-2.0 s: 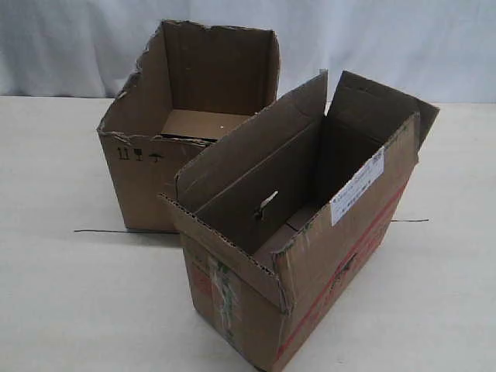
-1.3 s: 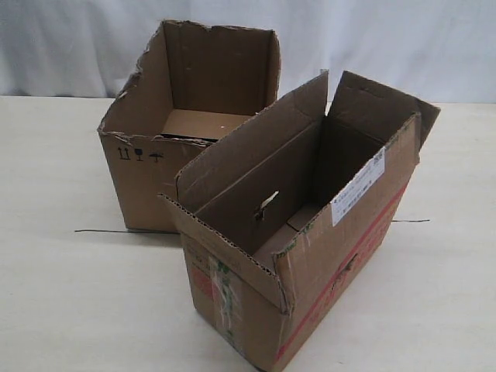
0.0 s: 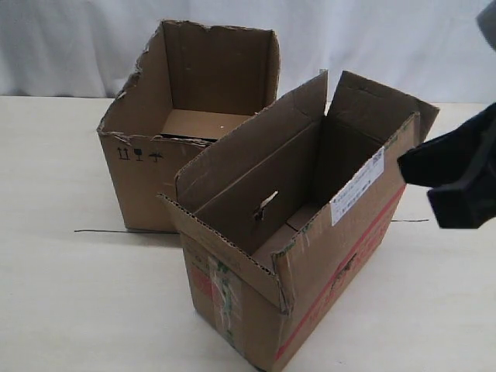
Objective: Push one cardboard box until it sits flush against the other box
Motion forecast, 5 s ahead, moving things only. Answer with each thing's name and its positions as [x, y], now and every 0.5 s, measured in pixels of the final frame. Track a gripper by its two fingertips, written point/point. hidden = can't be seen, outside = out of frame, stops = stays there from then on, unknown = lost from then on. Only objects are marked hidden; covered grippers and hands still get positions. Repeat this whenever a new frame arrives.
narrow cardboard box with green tape: [298, 217] [298, 217] [298, 217] [299, 216] [299, 216] [300, 215] [300, 215] [302, 214] [325, 194] [340, 180] [352, 167]
robot's right gripper: [406, 170]/[410, 167] [261, 240]/[265, 234] [177, 295]/[181, 288] [182, 320]/[185, 314] [196, 291]/[198, 286] [189, 275]/[192, 269] [171, 297]/[175, 290] [220, 287]/[223, 281] [271, 252]/[273, 246] [331, 178]/[334, 173] [355, 155]/[359, 151]

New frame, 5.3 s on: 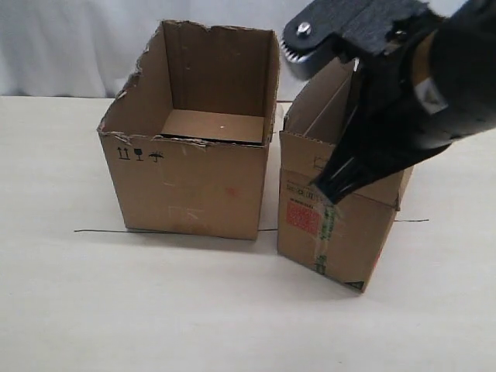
narrow cardboard box with green tape: [360, 160] [360, 160] [360, 160] [360, 159] [362, 152] [364, 146] [364, 146] [364, 146] [364, 146] [366, 145] [368, 143]
robot's right gripper: [363, 137]/[367, 133] outside [446, 159]/[450, 157] [365, 171]/[368, 168] [368, 162]/[371, 159] [386, 65]/[390, 61] outside [434, 156]/[436, 158] [418, 141]/[419, 143] [388, 133]/[390, 135] [418, 132]/[418, 133]

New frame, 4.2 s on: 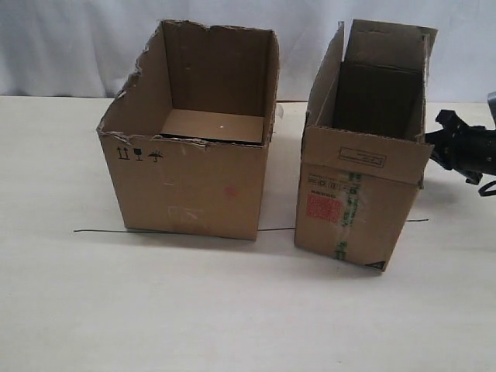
narrow cardboard box with green tape: [364, 146] [367, 144] [369, 142] [360, 140] [327, 137] [316, 136] [316, 136] [316, 136] [315, 131] [312, 121] [314, 118]
wide cardboard box with torn edges: [191, 133] [191, 133] [191, 133] [190, 133] [184, 131] [178, 130] stops
robot's right gripper: [412, 141]/[413, 143] [387, 130]/[388, 132] [425, 152]/[426, 153] [378, 161]/[379, 162] [347, 149]/[348, 150] [372, 144]/[374, 145] [423, 164]/[425, 164] [326, 223]/[330, 221] [312, 200]/[315, 198] [307, 177]/[310, 176] [309, 169]/[312, 167]

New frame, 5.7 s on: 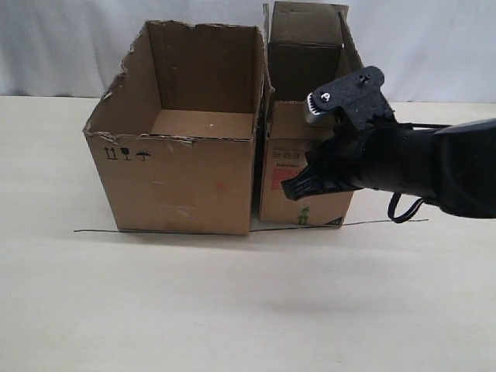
robot's right gripper: [308, 159]/[311, 158] [286, 152]/[289, 150] [228, 185]/[231, 183] [209, 172]/[212, 170] [213, 157]/[216, 155] [321, 17]/[325, 16] [397, 95]/[399, 96] [366, 92]/[367, 93] [350, 93]/[351, 94] [432, 86]/[433, 87] [424, 165]/[427, 165]

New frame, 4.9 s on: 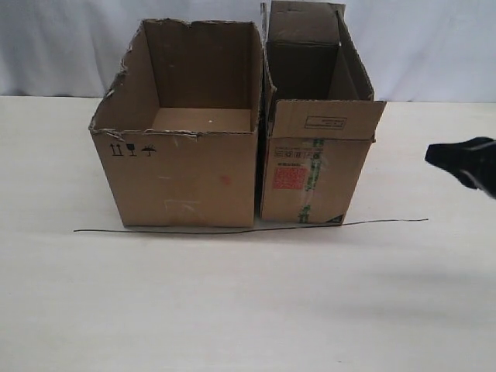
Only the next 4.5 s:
robot's right gripper: [432, 150]/[435, 150] [410, 206]/[413, 205] [474, 215]/[478, 214] [485, 221]/[490, 220] outside outside outside stops

